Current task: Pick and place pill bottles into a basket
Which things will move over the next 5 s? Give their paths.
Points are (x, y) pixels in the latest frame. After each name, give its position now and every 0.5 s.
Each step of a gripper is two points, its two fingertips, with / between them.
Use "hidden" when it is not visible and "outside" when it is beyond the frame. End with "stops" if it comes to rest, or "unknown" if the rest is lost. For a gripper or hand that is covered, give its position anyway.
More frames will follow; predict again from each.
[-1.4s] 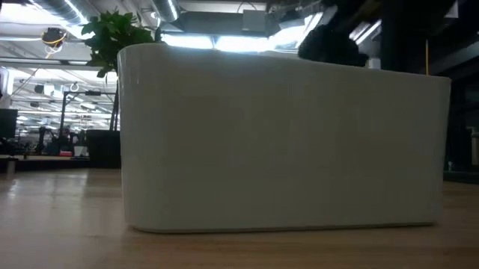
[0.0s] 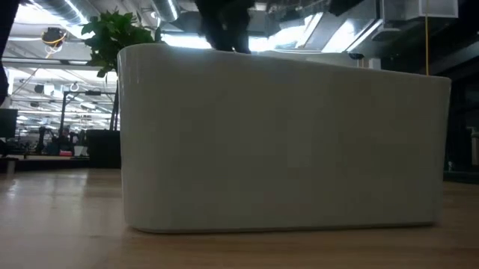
white pill bottle: hidden hidden hidden hidden hidden hidden hidden hidden (195, 28) (213, 11) (235, 29)
left gripper: (247, 58)/(226, 58) (248, 82)/(221, 80) (250, 105)/(217, 103) (249, 126)/(213, 124) (242, 141)/(209, 138) (234, 146)/(212, 143) (239, 123)/(219, 122) (231, 79)/(210, 80) (197, 16)/(177, 19) outside (244, 22)/(206, 37)
right gripper: (329, 13)/(337, 16) (333, 12)/(339, 14) (336, 11)/(341, 12) (338, 10)/(342, 11) (338, 9)/(341, 11) (338, 9)/(341, 10) (337, 9)/(341, 10) (335, 9)/(339, 10) (329, 8)/(334, 10) (331, 12)/(334, 14) (332, 13)/(336, 15)

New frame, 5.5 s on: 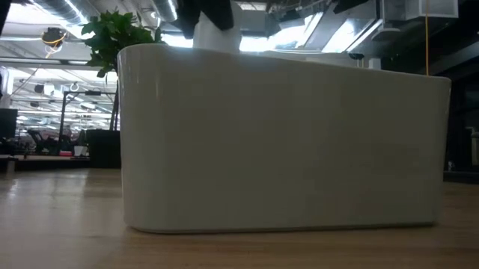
white rectangular basket: (283, 138) (283, 138) (279, 139) (275, 139) (269, 139) (261, 140) (253, 140) stops
white pill bottle: (218, 43) (207, 46) hidden hidden hidden hidden hidden hidden hidden hidden hidden
left gripper: (227, 30)/(188, 39) (214, 34)/(181, 37) (203, 62)/(172, 64) (192, 90)/(162, 90) (193, 83)/(163, 81) (203, 54)/(170, 47) (213, 24)/(177, 13) outside outside outside outside
right gripper: (332, 11)/(336, 13) (332, 11)/(336, 13) (334, 12)/(337, 14) (335, 13)/(338, 15) (328, 11)/(333, 14) (317, 7)/(324, 10) (305, 2)/(316, 7) (281, 50)/(297, 53) (258, 98)/(277, 99) (242, 129)/(266, 129) (238, 133)/(266, 133)

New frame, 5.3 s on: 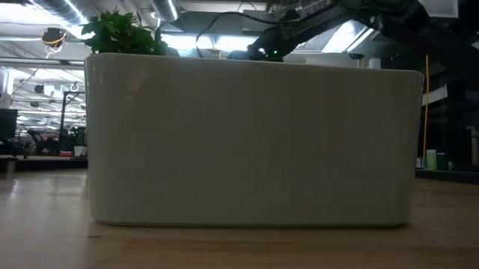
white rectangular basket: (253, 140) (253, 140) (253, 140) (253, 140) (253, 140) (253, 140) (253, 140) (253, 140) (267, 142) (281, 144) (294, 145)
white pill bottle: hidden hidden hidden hidden (280, 14) hidden (320, 4) (310, 49) hidden hidden hidden
right gripper: (236, 136)/(266, 136) (240, 141)/(263, 141) (245, 147)/(261, 147) (247, 111)/(263, 111) (271, 35)/(287, 37) outside (318, 0)/(342, 10) (311, 47)/(334, 50) (326, 82)/(347, 84) (341, 117)/(361, 117) (347, 123)/(371, 123)

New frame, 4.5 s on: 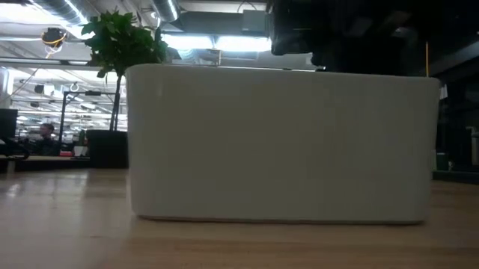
white rectangular basket: (281, 144) (294, 145) (299, 146) stops
left gripper: outside outside outside outside (90, 35)/(85, 66) (83, 73)/(82, 101) (79, 94)/(79, 114) (77, 107)/(77, 118) (75, 120)/(74, 123) (76, 118)/(71, 135) (89, 100)/(83, 132)
right gripper: (341, 117)/(361, 117) (347, 123)/(371, 123) (307, 85)/(321, 81) (272, 33)/(282, 30) (334, 26)/(359, 42) (366, 42)/(387, 68) (372, 48)/(385, 75) (374, 50)/(380, 76) (376, 52)/(375, 78) stops

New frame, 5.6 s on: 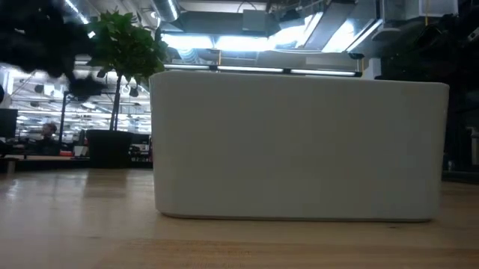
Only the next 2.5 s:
left gripper: (105, 51)/(107, 87) (123, 47)/(127, 73) (120, 38)/(126, 66) (123, 43)/(127, 66) (126, 49)/(127, 64) (126, 51)/(127, 64)

